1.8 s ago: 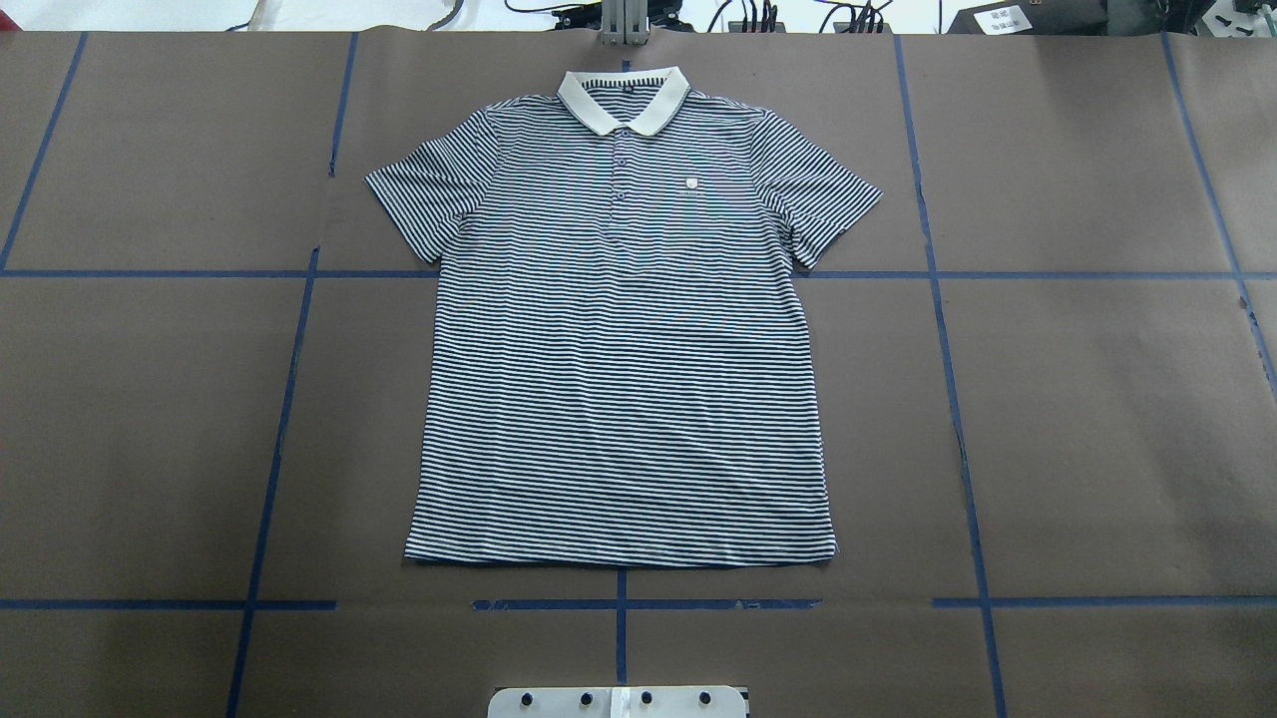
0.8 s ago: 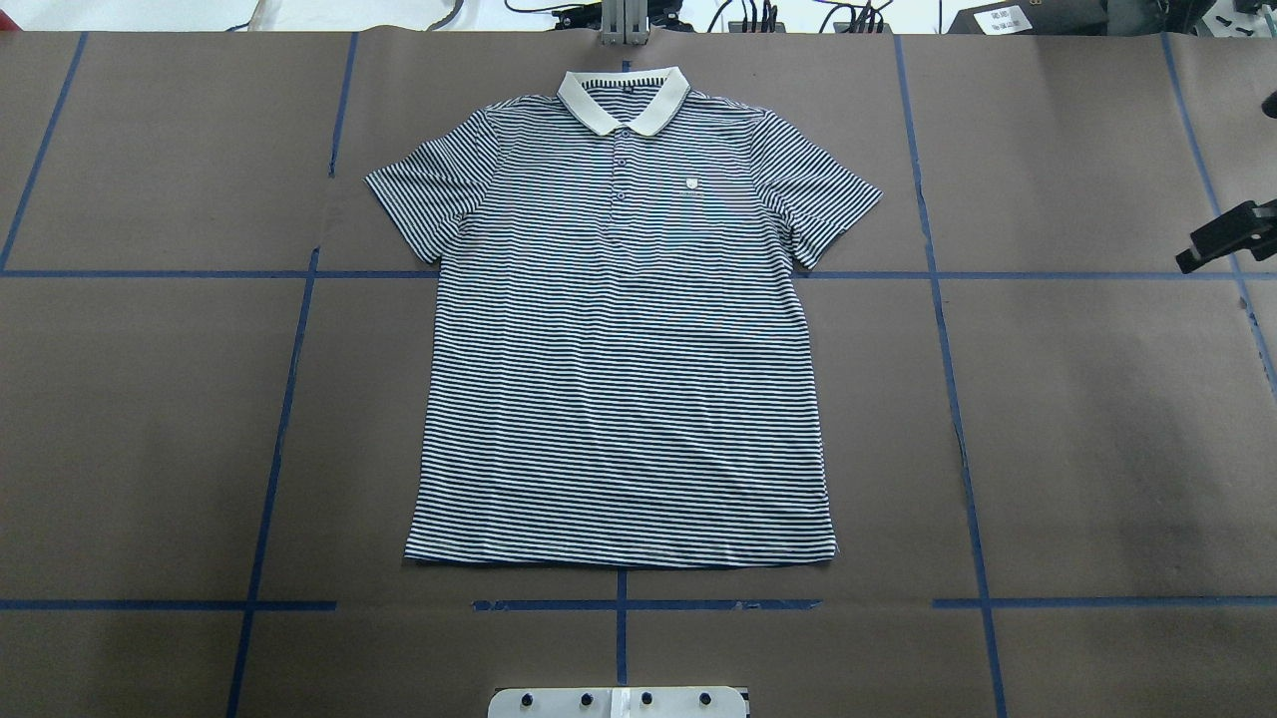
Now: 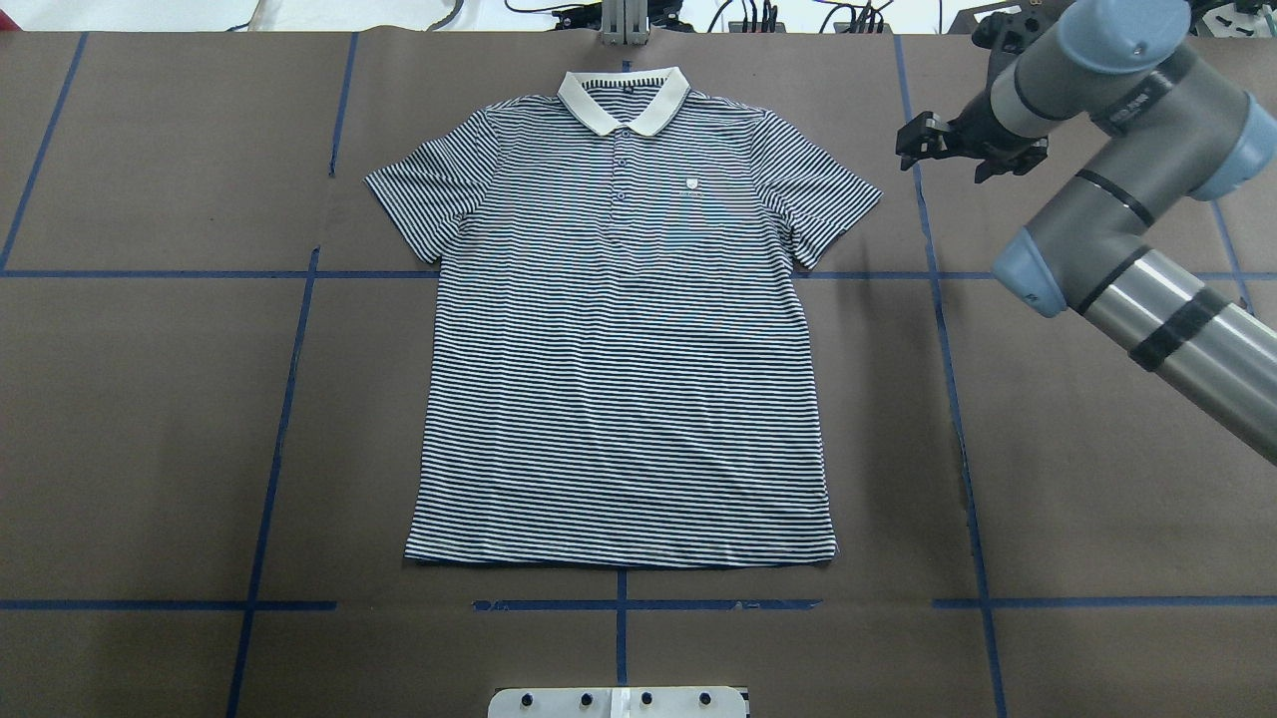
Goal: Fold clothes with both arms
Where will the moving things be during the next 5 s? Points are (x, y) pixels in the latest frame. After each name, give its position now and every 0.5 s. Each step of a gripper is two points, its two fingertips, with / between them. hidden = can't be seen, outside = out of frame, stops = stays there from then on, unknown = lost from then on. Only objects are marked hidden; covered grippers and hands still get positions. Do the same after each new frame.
robot's left gripper: outside outside outside outside outside outside outside outside (9, 191)/(74, 201) (225, 174)/(298, 169) (339, 166)/(397, 164)
robot's right gripper: (906, 168)/(974, 179) (853, 158)/(911, 175) (843, 177)/(895, 193) (847, 186)/(885, 197) (854, 188)/(856, 188) (806, 174)/(807, 174) (722, 157)/(723, 158) (704, 163)/(706, 163) (691, 160)/(737, 177) (742, 156)/(808, 184) (771, 167)/(838, 196)

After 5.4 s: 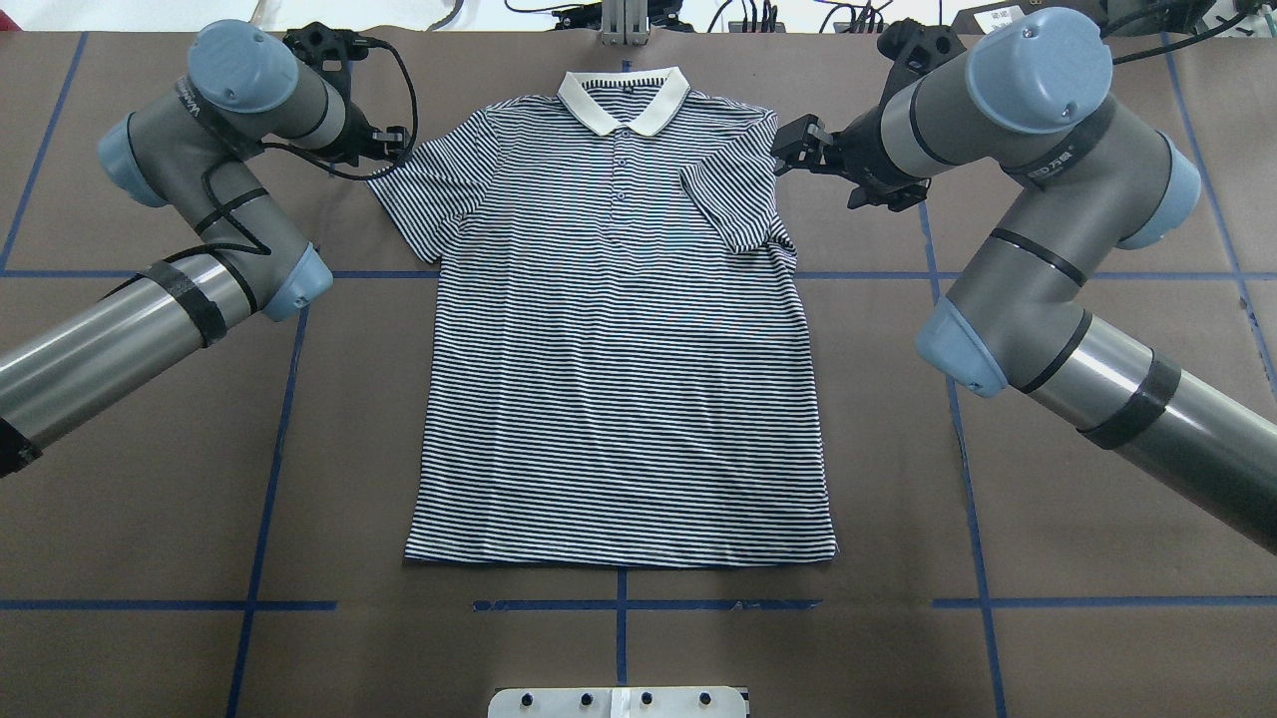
robot's left gripper: (362, 161)/(405, 162) (368, 179)/(408, 180) (378, 182)/(398, 183) (424, 156)/(425, 156) (483, 162)/(484, 162) (517, 153)/(518, 153) (547, 192)/(552, 192) (530, 178)/(567, 177) (483, 217)/(524, 215) (461, 216)/(506, 213) (454, 218)/(500, 215)
robot's right gripper: (779, 169)/(847, 200) (779, 171)/(846, 201) (778, 171)/(846, 201) (779, 172)/(847, 201) (782, 173)/(850, 203) (784, 177)/(852, 206) (784, 179)/(851, 208) (777, 180)/(845, 212) (770, 344)/(838, 384) (786, 505)/(849, 548) (793, 533)/(851, 574)

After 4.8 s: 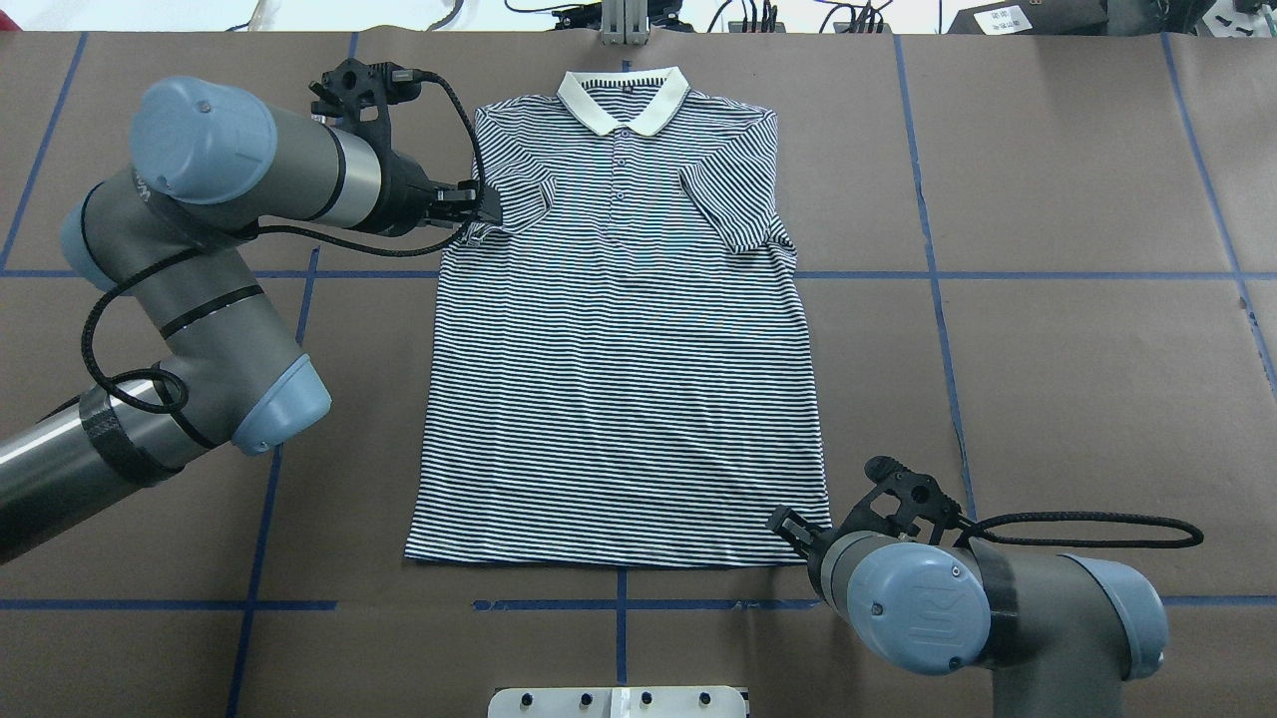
striped polo shirt: (623, 333) (623, 333) (623, 333) (623, 333) (623, 333) (623, 333) (623, 333) (623, 333) (623, 333) (623, 333) (634, 372)
robot's left gripper: (455, 218)/(501, 215) (454, 219)/(500, 216) (453, 219)/(499, 216) (451, 219)/(498, 216) (436, 243)/(484, 236) (415, 423)/(462, 409) (405, 524)/(453, 509) (394, 549)/(442, 535) (401, 555)/(435, 546) (425, 551)/(426, 551) (436, 606)/(437, 605)
robot's right gripper: (791, 529)/(851, 572) (796, 534)/(851, 574) (814, 544)/(838, 561) (827, 550)/(828, 551) (825, 539)/(825, 540) (820, 537)/(821, 537) (819, 536)/(820, 536) (820, 537)/(821, 537) (823, 536)/(823, 537) (826, 536)/(826, 537) (852, 574)/(853, 574)

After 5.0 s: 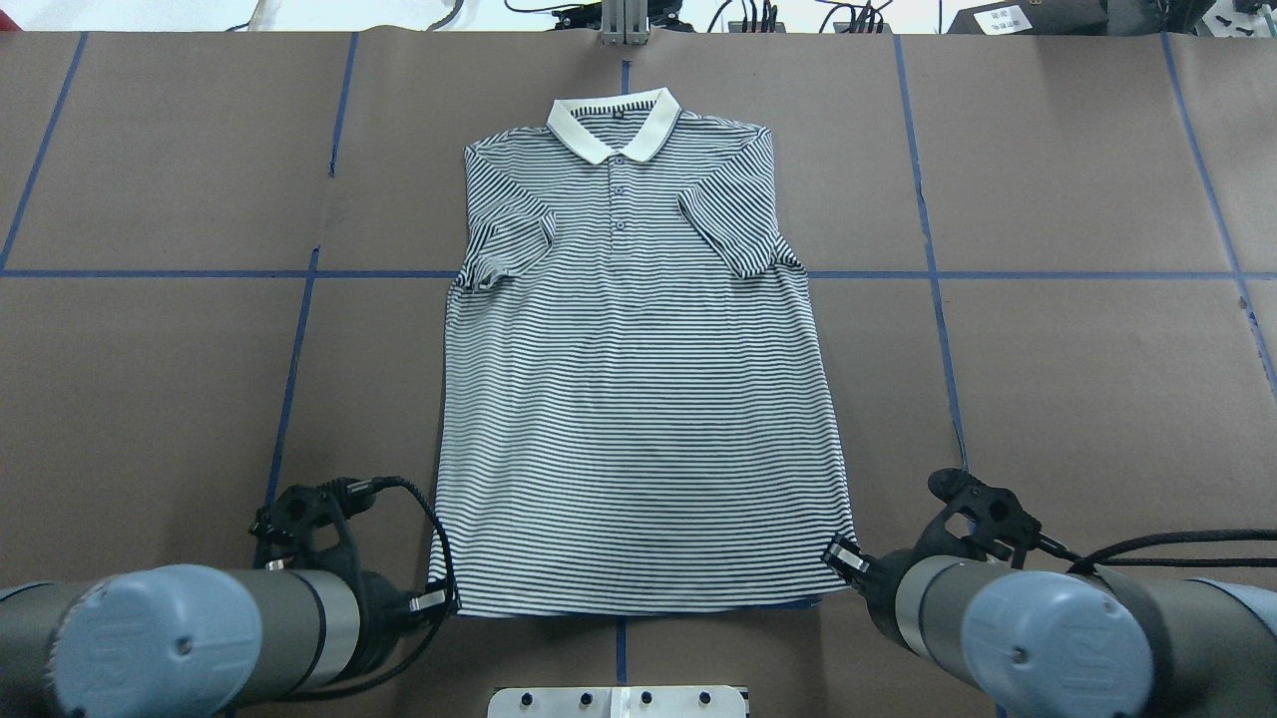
striped polo shirt: (635, 373) (625, 342) (616, 311) (607, 280) (607, 277) (607, 275) (607, 275) (607, 275) (607, 275) (606, 275) (622, 301)
robot's left gripper: (437, 601)/(438, 601) (429, 580)/(430, 580) (431, 293)/(432, 293) (411, 172)/(411, 172) (409, 163)/(409, 163) (403, 167)/(421, 163) (395, 173)/(421, 168) (392, 184)/(421, 179) stops
robot's right gripper: (851, 571)/(852, 572) (866, 518)/(867, 518) (801, 304)/(802, 305) (777, 181)/(777, 181) (765, 163)/(766, 163) (746, 151)/(773, 168) (755, 208)/(797, 235) (761, 289)/(812, 324) (759, 323)/(810, 358) (769, 341)/(800, 361) (787, 369)/(788, 370)

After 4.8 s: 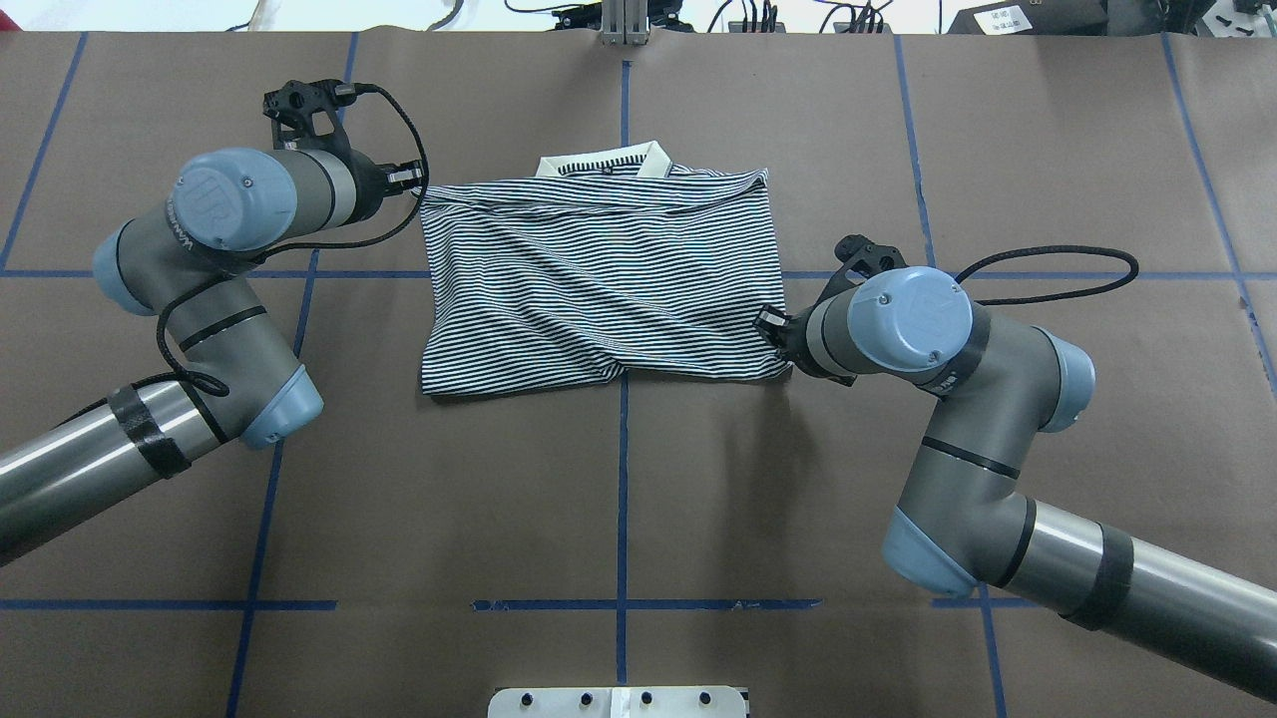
striped polo shirt: (605, 275) (656, 353) (713, 492) (720, 511) (720, 511) (720, 511) (720, 511) (720, 511) (720, 511) (717, 499) (641, 423)
robot's left gripper: (392, 182)/(421, 177) (394, 182)/(423, 176) (411, 201)/(440, 193) (458, 328)/(489, 313) (485, 470)/(525, 452) (491, 506)/(534, 490) (484, 491)/(526, 475) (484, 483)/(523, 470) (485, 478)/(515, 468) (487, 430)/(488, 429) (453, 263)/(454, 263)
robot's right gripper: (781, 353)/(784, 355) (820, 478)/(821, 479) (842, 716)/(843, 716) (832, 604)/(885, 636) (834, 443)/(903, 490) (838, 413)/(905, 459) (838, 411)/(905, 457) (839, 409)/(906, 455) (839, 410)/(906, 455) (837, 408)/(903, 453) (836, 400)/(902, 446)

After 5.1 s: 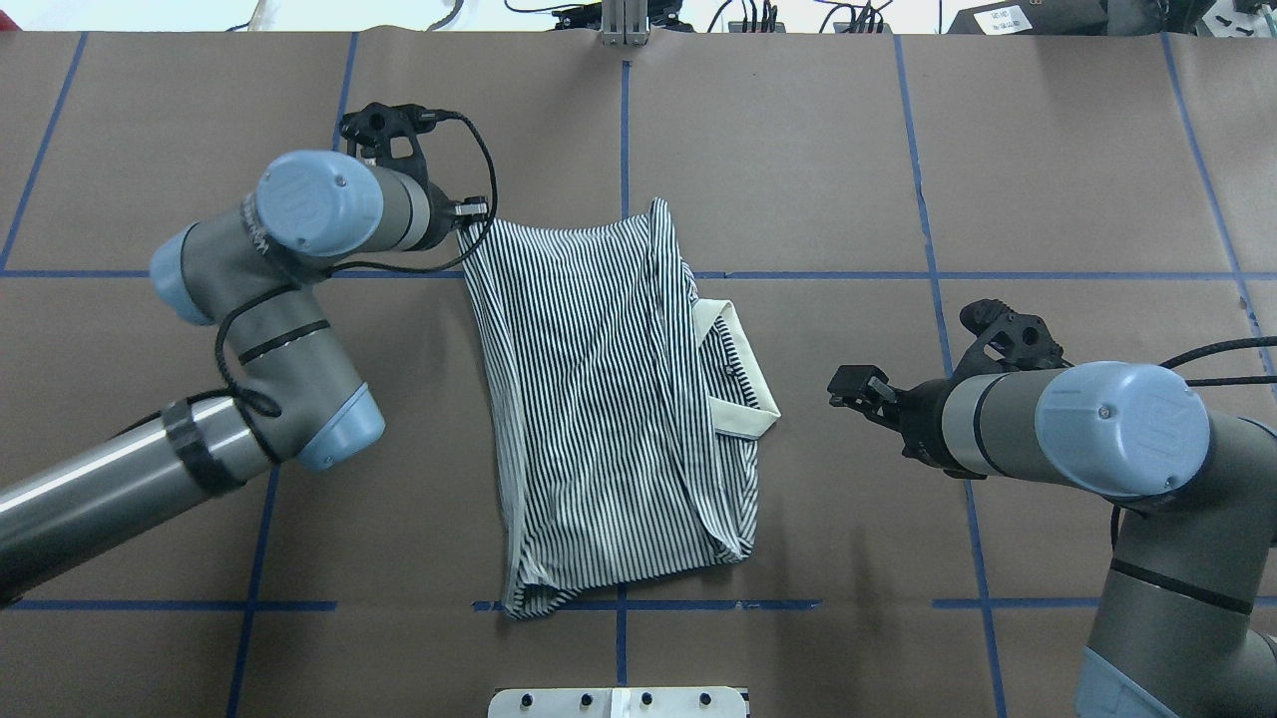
striped polo shirt: (619, 401) (546, 333) stops
robot's left gripper: (460, 219)/(461, 219) (438, 133)/(452, 131) (404, 165)/(431, 161) (392, 173)/(420, 169) (393, 172)/(420, 169) (393, 172)/(421, 168) (389, 174)/(417, 170) (388, 173)/(416, 169) (379, 178)/(408, 173) stops
robot's right gripper: (836, 398)/(902, 444) (797, 385)/(863, 431) (689, 364)/(756, 403) (596, 396)/(672, 407) (591, 443)/(665, 426) (604, 473)/(675, 452) (681, 464)/(752, 439) (687, 441)/(761, 423) (605, 418)/(677, 439) (607, 432)/(668, 465) (613, 437)/(668, 470)

